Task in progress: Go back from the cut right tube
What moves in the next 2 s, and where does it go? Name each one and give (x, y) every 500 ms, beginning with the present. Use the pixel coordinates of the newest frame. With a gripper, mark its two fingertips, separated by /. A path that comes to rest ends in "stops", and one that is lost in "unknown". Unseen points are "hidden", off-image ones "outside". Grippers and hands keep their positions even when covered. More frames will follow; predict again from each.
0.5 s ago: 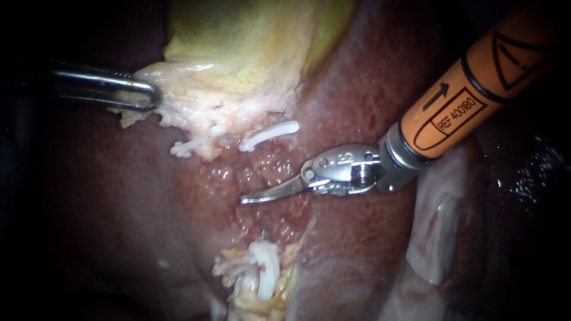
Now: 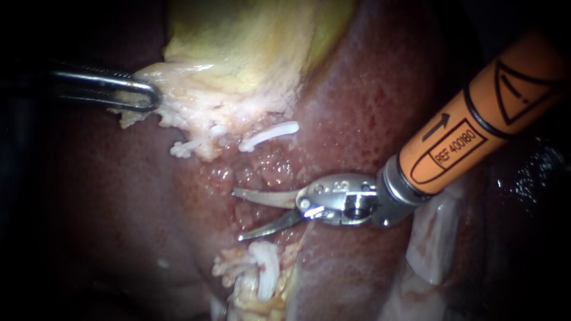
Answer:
yellow-green gallbladder with clipped tubes: (243, 64) (243, 64) (243, 64) (248, 67) (258, 69)
left gripper: (159, 93)/(156, 103) (159, 93)/(156, 103) (159, 93)/(157, 104) (170, 105)/(167, 116) (196, 124)/(193, 133)
right gripper: (233, 192)/(238, 238) (252, 192)/(258, 240) (316, 175)/(315, 225) (348, 162)/(345, 213) (353, 159)/(349, 211)

